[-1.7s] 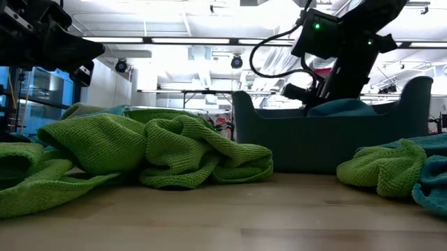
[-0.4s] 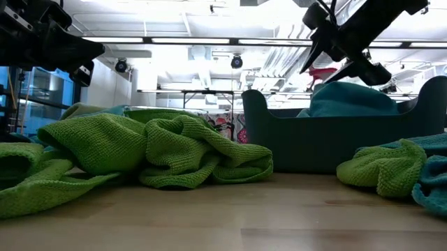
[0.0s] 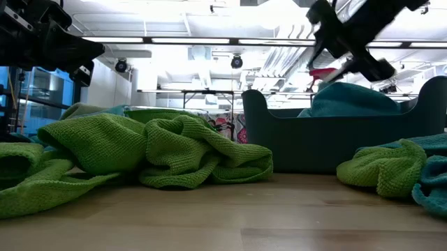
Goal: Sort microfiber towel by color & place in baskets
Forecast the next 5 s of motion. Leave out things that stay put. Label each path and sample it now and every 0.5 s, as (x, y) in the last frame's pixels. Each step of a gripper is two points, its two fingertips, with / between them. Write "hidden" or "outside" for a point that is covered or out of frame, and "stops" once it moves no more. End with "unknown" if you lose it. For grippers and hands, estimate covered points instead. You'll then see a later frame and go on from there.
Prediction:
dark plastic basket: (347, 136) (347, 136) (347, 136) (332, 136) (321, 136) stops
teal microfiber towel: (349, 112) (349, 112) (349, 112) (336, 112) (326, 113) stops
teal microfiber towel: (427, 169) (427, 169) (427, 169) (427, 169) (427, 169) (427, 169) (427, 169) (427, 169) (427, 169) (423, 158) (418, 145)
green microfiber towel: (386, 168) (386, 168) (386, 168) (386, 168) (386, 168) (386, 168) (386, 168) (386, 168) (386, 168) (381, 163) (376, 156)
robot's right gripper: (305, 69)/(320, 84) (290, 36)/(302, 52) (253, 85)/(268, 99) (240, 98)/(253, 111) (230, 71)/(239, 85) outside outside/(403, 20) outside outside outside outside

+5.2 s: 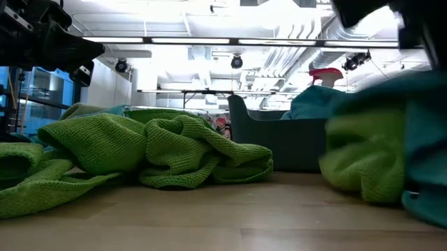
teal microfiber towel: (416, 139) (405, 133) (401, 139) (403, 153) (403, 165) (399, 168) (398, 169) (398, 169) (398, 169) (396, 165) (373, 41)
green microfiber towel: (374, 153) (347, 146) (338, 148) (341, 156) (345, 163) (350, 166) (353, 167) (353, 167) (353, 167) (353, 168) (358, 168)
robot's right gripper: outside (416, 10)/(415, 10) (421, 114)/(422, 120) (427, 106)/(428, 121) outside outside/(420, 13) outside/(439, 53) outside outside outside outside

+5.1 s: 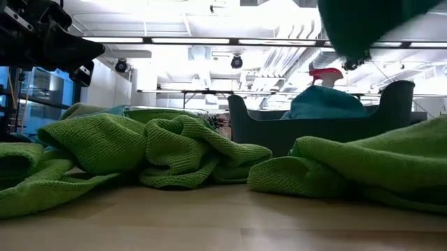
teal microfiber towel: (367, 10) (301, 25) (297, 56) (308, 95) (307, 107) (307, 111) stops
robot's right gripper: outside outside (289, 7)/(289, 7) (320, 71)/(320, 71) (304, 97)/(304, 97) (302, 144)/(302, 144) (295, 147)/(301, 149) (299, 100)/(314, 103) (281, 33)/(293, 40) (296, 27)/(305, 32) (299, 22)/(301, 30)

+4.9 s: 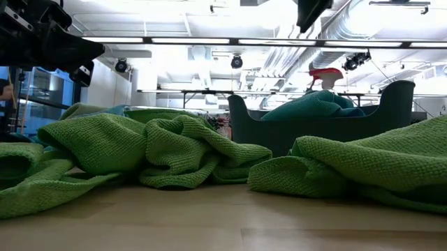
teal microfiber towel: (89, 129) (89, 129) (89, 129) (89, 129) (89, 129) (89, 129) (89, 129) (89, 129) (89, 129) (107, 111) (136, 81)
robot's left gripper: (104, 50)/(104, 50) (109, 46)/(109, 46) (108, 20)/(108, 20) (123, 11)/outside (116, 52)/(123, 43) (116, 96)/(123, 96) (119, 108)/(124, 108) (123, 109)/(128, 107) (122, 109)/(127, 108) (121, 107)/(121, 107) (138, 42)/(138, 42)
robot's right gripper: (300, 27)/(303, 33) (332, 34)/(333, 41) (331, 16)/(337, 35) (320, 12)/(323, 31) (320, 14)/(322, 32) (320, 15)/(323, 33) (320, 15)/(322, 33) (320, 15)/(322, 33) (318, 17)/(321, 34) (318, 17)/(321, 34) outside/(306, 12)

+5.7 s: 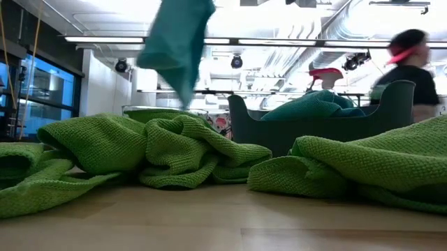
teal microfiber towel: (177, 38) (195, 31) (181, 18) (188, 13) (200, 14) (199, 11) (189, 7) (204, 3) (182, 6) (182, 7) (253, 10)

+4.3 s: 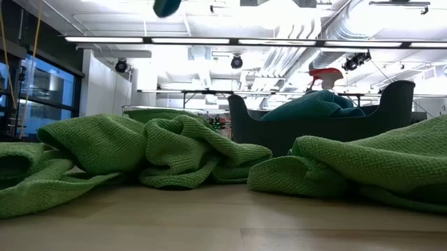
dark plastic basket: (321, 136) (321, 136) (321, 136) (321, 136) (321, 136) (324, 136) (328, 136) (334, 136) (340, 136) (344, 136) (344, 136)
teal microfiber towel: (328, 121) (328, 121) (328, 121) (328, 121) (328, 121) (330, 124) (335, 129) (340, 129) (346, 126) (349, 124) (349, 124)
teal microfiber towel: (309, 112) (309, 112) (309, 112) (309, 113) (309, 114) (310, 118) (313, 125) (316, 124) (319, 118) (321, 115) (321, 115)
teal microfiber towel: (166, 6) (207, 8) (297, 17) (290, 42) (302, 73) (303, 95) (295, 111) (293, 113) (296, 106) (299, 102) (306, 103)
robot's right gripper: outside outside outside (270, 8)/(270, 8) (281, 74)/(281, 74) (279, 119)/(279, 119) (277, 155)/(278, 155) (274, 133)/(296, 141) (294, 94)/(316, 104) (297, 55)/(314, 69) outside

